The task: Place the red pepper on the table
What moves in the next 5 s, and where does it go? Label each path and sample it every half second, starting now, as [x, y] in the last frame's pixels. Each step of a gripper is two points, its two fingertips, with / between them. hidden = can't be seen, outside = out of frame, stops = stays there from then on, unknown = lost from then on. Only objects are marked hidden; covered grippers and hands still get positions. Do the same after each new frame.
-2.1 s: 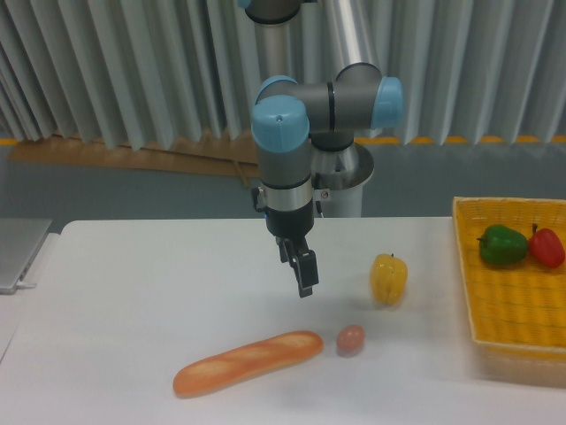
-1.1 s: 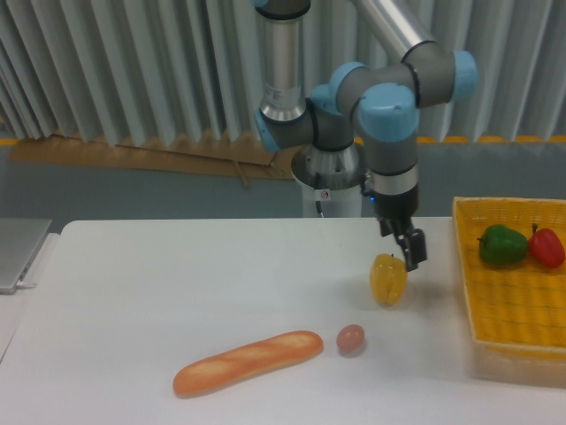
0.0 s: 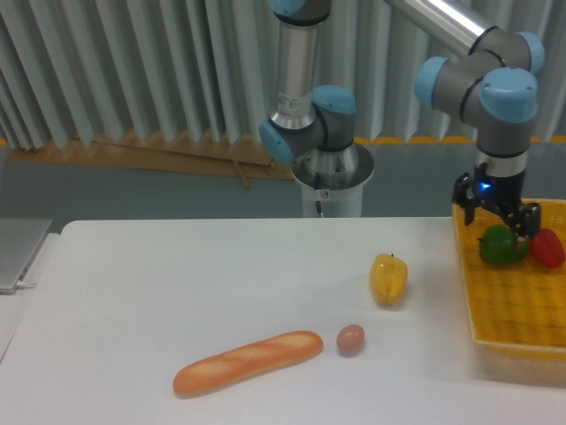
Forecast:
green pepper: [503, 245] [503, 245] [503, 245] [503, 245] [502, 245] [499, 244] [495, 243] stops
black two-finger gripper: [520, 243]/[468, 224] [546, 241]/[495, 229] [564, 239]/[521, 233] [564, 240]/[541, 235] [564, 239]/[550, 235] [564, 243]/[519, 240] [560, 247]/[518, 241] [564, 248]/[528, 243] [564, 249]/[528, 245] [564, 251]/[528, 246] [560, 249]/[522, 245]

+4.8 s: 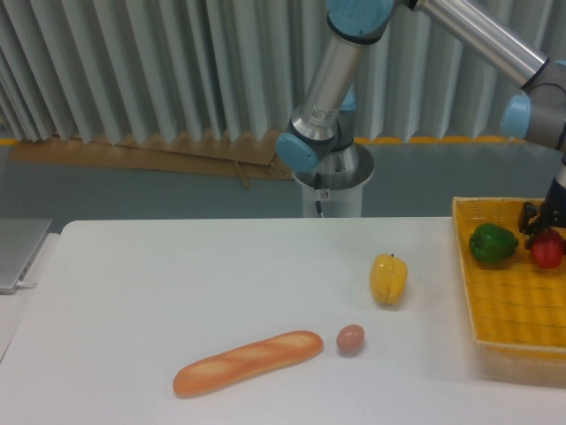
red pepper: [547, 249] [531, 244] [498, 247] [445, 259] [395, 272] [375, 300] [387, 327] [395, 342] [400, 340] [393, 338] [390, 342]
black two-finger gripper: [564, 250]/[528, 246] [550, 249]/[511, 242] [518, 254]/[480, 243] [464, 268]/[431, 253] [414, 283]/[386, 265] [394, 311]/[367, 291] [409, 337]/[378, 317] [417, 353]/[386, 331] [420, 351]/[390, 330] [413, 349]/[384, 329] [410, 355]/[380, 334]

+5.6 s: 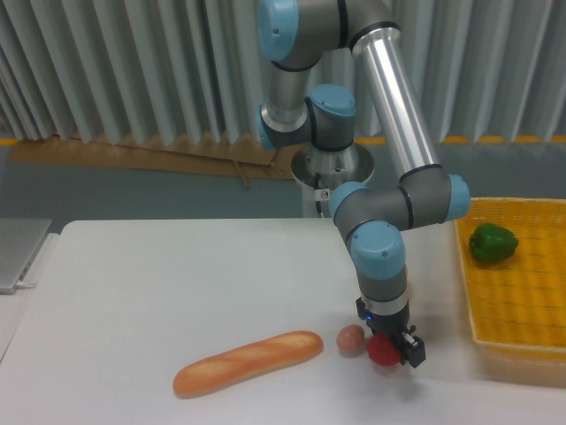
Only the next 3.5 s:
black two-finger gripper: [407, 361]/[376, 340] [407, 360]/[375, 338] [408, 359]/[373, 334] [410, 359]/[372, 329] [412, 354]/[373, 324] [412, 343]/[372, 315] [400, 324]/[370, 299] [375, 295]/[372, 277]

